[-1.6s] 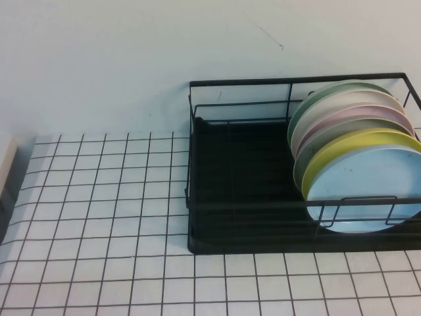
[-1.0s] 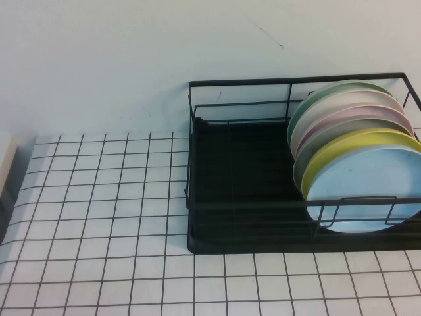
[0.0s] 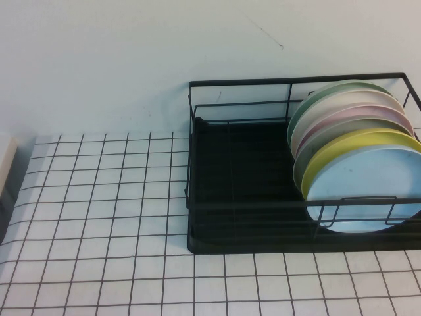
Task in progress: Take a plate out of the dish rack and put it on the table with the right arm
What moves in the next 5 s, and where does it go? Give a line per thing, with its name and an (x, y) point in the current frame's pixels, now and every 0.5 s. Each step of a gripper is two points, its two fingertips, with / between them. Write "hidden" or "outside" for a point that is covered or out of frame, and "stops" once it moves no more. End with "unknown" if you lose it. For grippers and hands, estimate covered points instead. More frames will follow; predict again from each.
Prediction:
light blue plate: (368, 189) (368, 189) (368, 189) (368, 189) (368, 189) (368, 189) (368, 189) (367, 189) (366, 189) (365, 189) (362, 179)

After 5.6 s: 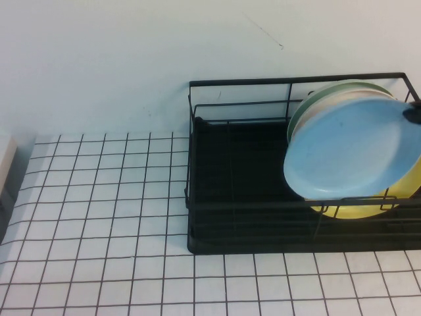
light blue plate: (354, 149) (361, 175) (371, 278) (371, 285) (371, 292) stops
right gripper: (408, 105)/(403, 114) (419, 124)/(415, 128) (420, 249)/(416, 247) outside outside outside outside outside outside outside outside

